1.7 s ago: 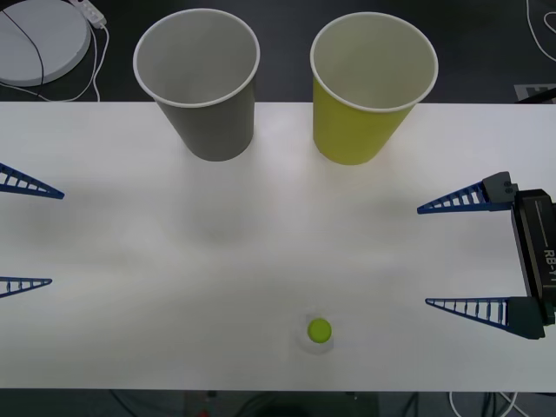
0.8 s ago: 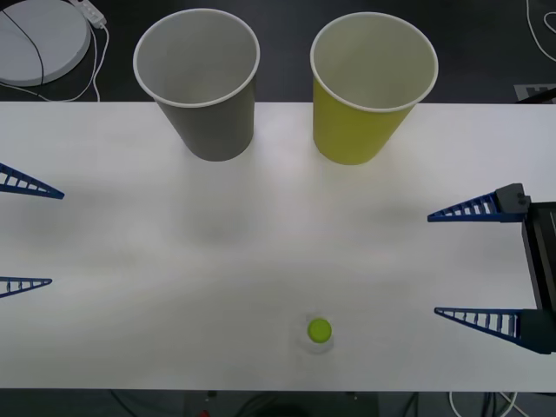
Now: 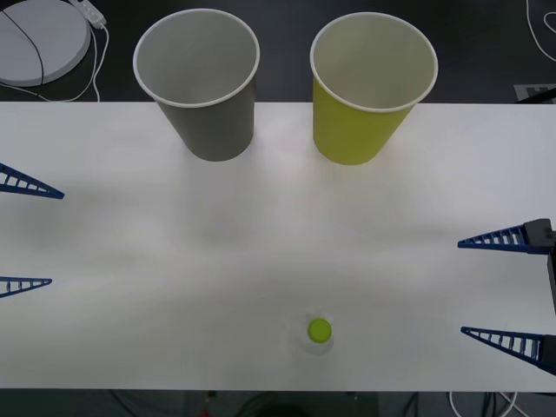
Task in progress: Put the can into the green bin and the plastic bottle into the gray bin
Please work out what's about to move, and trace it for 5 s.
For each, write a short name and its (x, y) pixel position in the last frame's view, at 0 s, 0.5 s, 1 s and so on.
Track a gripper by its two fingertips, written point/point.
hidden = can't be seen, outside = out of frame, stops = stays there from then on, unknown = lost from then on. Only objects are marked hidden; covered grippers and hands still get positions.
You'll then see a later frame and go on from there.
clear plastic bottle with green cap: (316, 332) (316, 332) (316, 332) (316, 332) (316, 332) (316, 332) (316, 332) (316, 333) (316, 334) (314, 334) (327, 323)
robot's right gripper: (465, 328)/(461, 248) (447, 346)/(445, 267) (415, 354)/(414, 280) (393, 361)/(392, 287) (361, 362)/(361, 290) (336, 370)/(334, 297) (315, 367)/(314, 295) (297, 366)/(297, 295) (296, 357)/(296, 316) (296, 341)/(296, 332) (306, 330)/(307, 321)

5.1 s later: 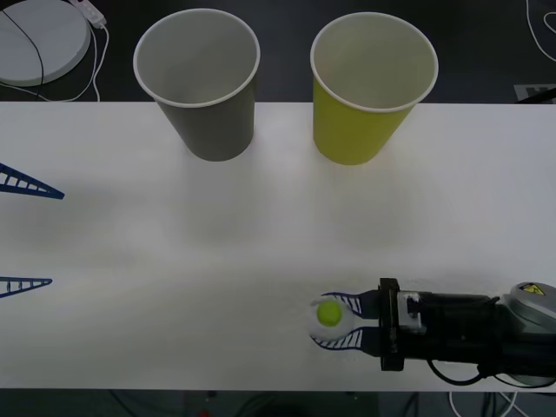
clear plastic bottle with green cap: (330, 320) (351, 297) (375, 271) (396, 247) (417, 216) (435, 174) (444, 137) (444, 105) (406, 66) (351, 31) (306, 12)
robot's right gripper: (310, 325)/(310, 316) (331, 297)/(333, 289) (355, 266)/(357, 259) (380, 240)/(384, 233) (392, 205)/(395, 198) (412, 161)/(416, 154) (413, 120)/(417, 113) (412, 87)/(416, 81) (375, 48)/(379, 42) (319, 15)/(323, 9) outside

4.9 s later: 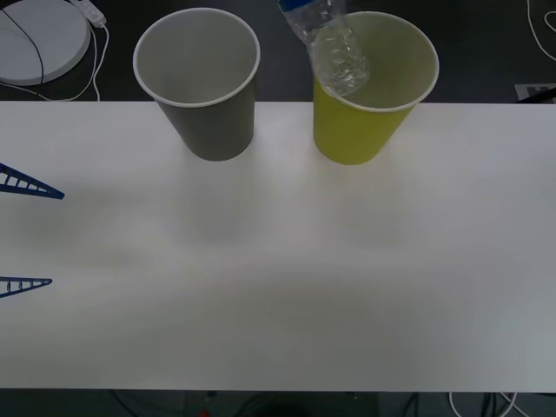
clear plastic bottle with green cap: (314, 14) (285, 5) (256, 0) (229, 0) (206, 1) (192, 7) (196, 33) (207, 69) (219, 105) (221, 110) (221, 110)
robot's right gripper: outside outside outside outside outside outside (140, 3)/outside (123, 8)/outside (135, 11)/outside (163, 17)/outside (203, 40)/outside

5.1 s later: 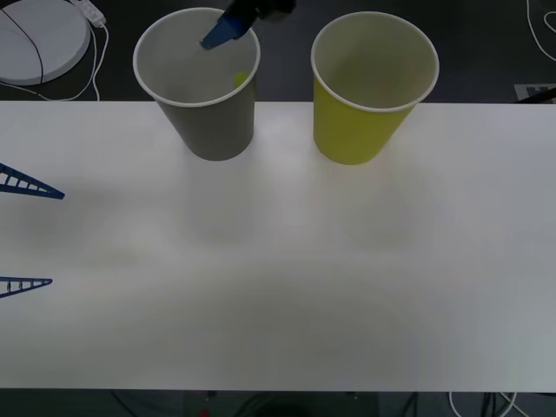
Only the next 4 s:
robot's right gripper: (207, 44)/outside (243, 73)/(271, 22) (287, 110)/(310, 52) (324, 146)/(343, 81) (362, 189)/(373, 119) (398, 227)/(401, 151) (422, 263)/(419, 184) (425, 276)/(421, 196) (440, 289)/(431, 209)

